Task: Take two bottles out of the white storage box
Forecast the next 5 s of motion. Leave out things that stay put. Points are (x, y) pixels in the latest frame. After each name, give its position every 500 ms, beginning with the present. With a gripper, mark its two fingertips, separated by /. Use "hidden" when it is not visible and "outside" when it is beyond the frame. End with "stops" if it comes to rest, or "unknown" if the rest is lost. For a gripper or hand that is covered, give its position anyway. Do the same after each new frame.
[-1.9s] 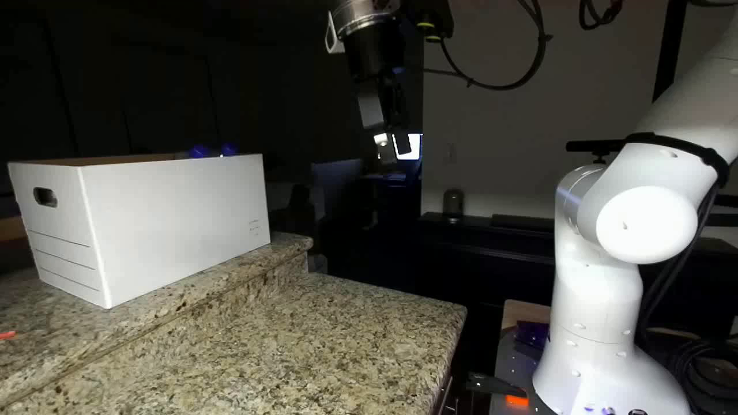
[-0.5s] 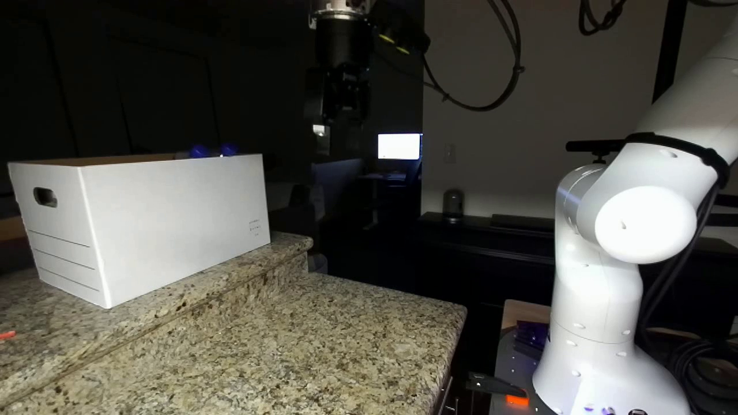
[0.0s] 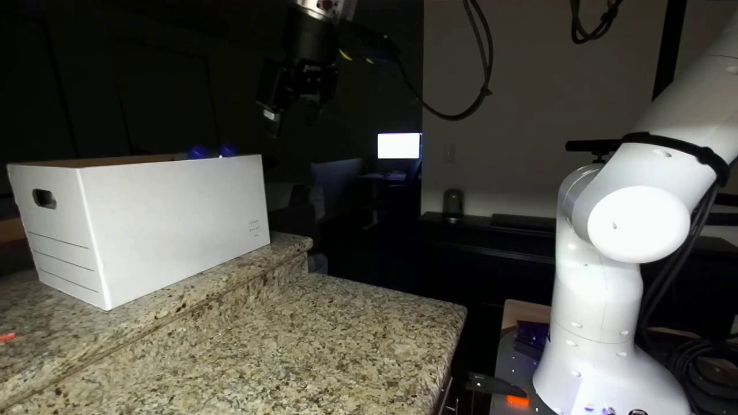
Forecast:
gripper: (307, 126)/(272, 133) (300, 123)/(263, 130) (272, 97)/(233, 100) (258, 86)/(218, 90) (256, 119)/(219, 123) (252, 122)/(214, 126) (245, 145)/(209, 150) (220, 125)/(181, 126) (221, 140)/(183, 142) stops

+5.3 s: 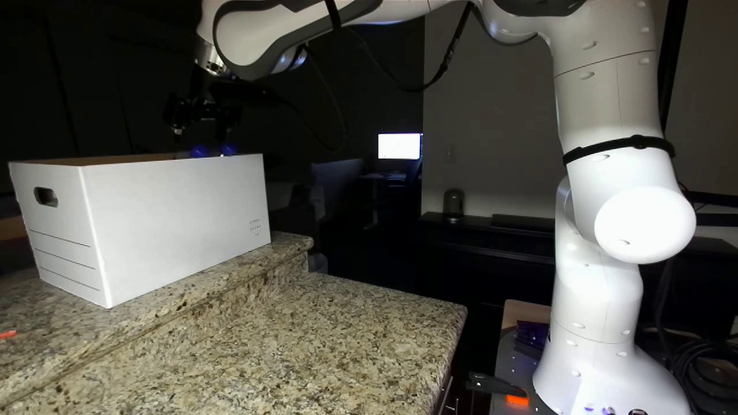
clear plastic bottle with blue cap: (194, 182) (194, 182) (194, 182) (194, 182) (194, 182) (194, 182) (191, 180) (174, 152) (163, 103) (192, 98) (207, 76)
gripper: (217, 140)/(179, 143) (208, 129)/(168, 127) (209, 130)/(168, 128) (209, 148)/(169, 147) (213, 149)/(175, 149) (206, 158)/(188, 159) (202, 158)/(187, 158) (187, 128)/(171, 127) (182, 82)/(166, 80) (209, 72)/(193, 71) (222, 45)/(206, 42)

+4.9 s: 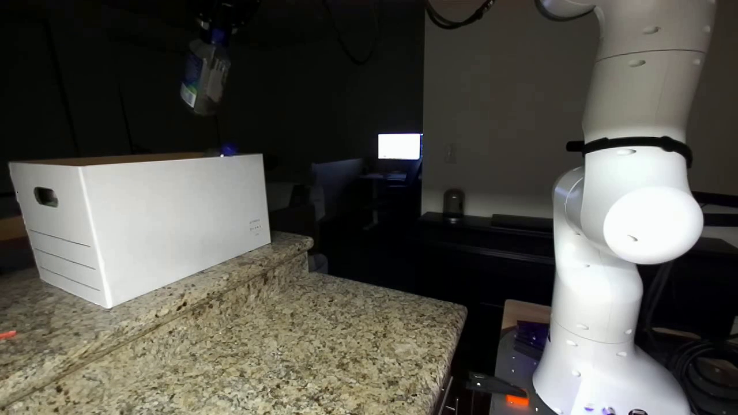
clear plastic bottle with blue cap: (206, 74) (207, 91) (245, 131) (253, 200) (242, 271) (223, 307) (213, 317) (218, 313) (222, 316) stops
gripper: (222, 44)/(206, 42) (224, 59)/(207, 56) (258, 92)/(243, 91) (256, 162)/(243, 163) (245, 232)/(233, 237) (224, 266)/(212, 275) (220, 279)/(205, 288) (226, 278)/(209, 286) (230, 282)/(213, 290) (235, 280)/(210, 293) (243, 271)/(199, 293)

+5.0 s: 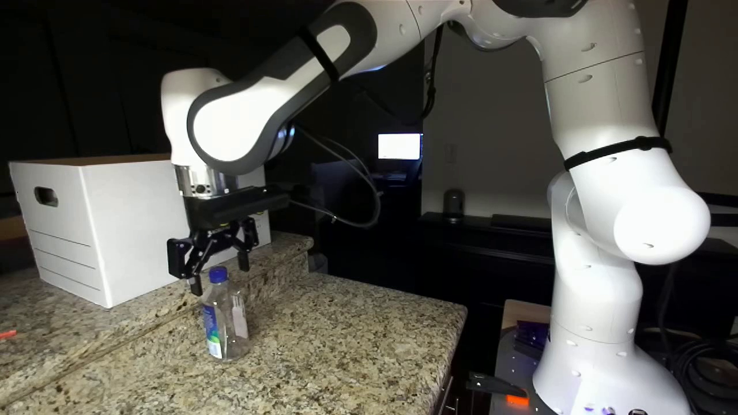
gripper: (243, 271)/(199, 293) (256, 211)/(216, 228) (251, 100)/(208, 99) (229, 84)/(189, 76) (228, 117)/(191, 115) (231, 133)/(194, 131) (236, 145)/(199, 143) (240, 148)/(203, 148) (242, 153)/(210, 153) (235, 154)/(220, 155) (234, 153)/(221, 154)

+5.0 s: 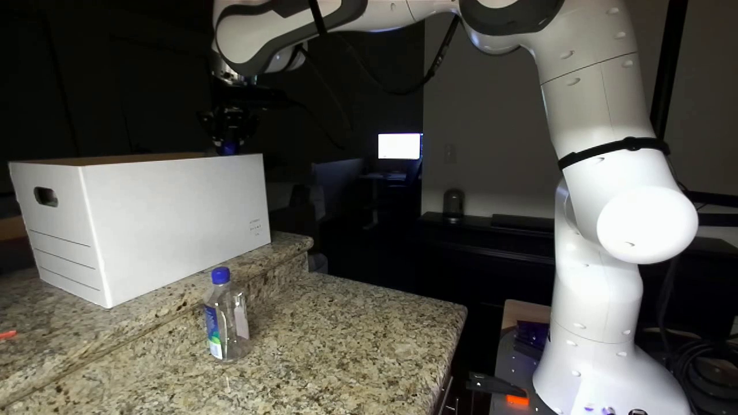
clear plastic bottle with blue cap: (227, 181) (223, 158) (237, 126) (251, 123) (259, 148) (265, 209) (267, 245) (265, 268) (264, 285) stops
gripper: (234, 153)/(221, 154) (230, 133)/(217, 133) (241, 94)/(226, 94) (261, 81)/(247, 79) (260, 117)/(247, 116) (269, 179)/(258, 182) (263, 216)/(252, 220) (267, 240)/(256, 244) (270, 252)/(258, 256) stops

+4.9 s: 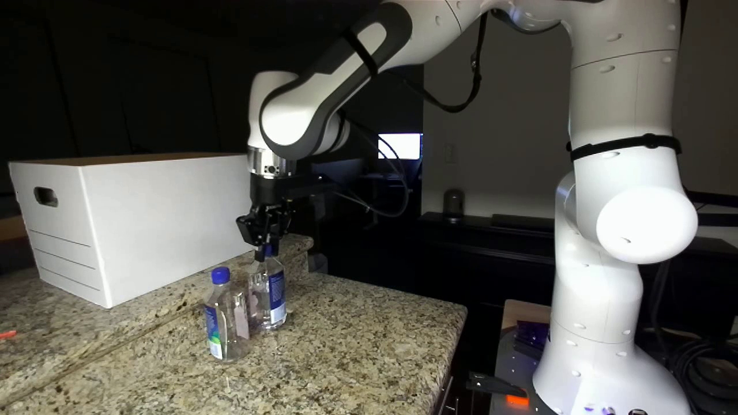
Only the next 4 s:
gripper: (272, 256)/(260, 261) (271, 265)/(260, 270) (261, 265)/(249, 271) (258, 265)/(246, 270) (258, 264)/(246, 270) (259, 264)/(247, 270) (262, 264)/(250, 270) (271, 266)/(250, 276) (272, 254)/(239, 268)

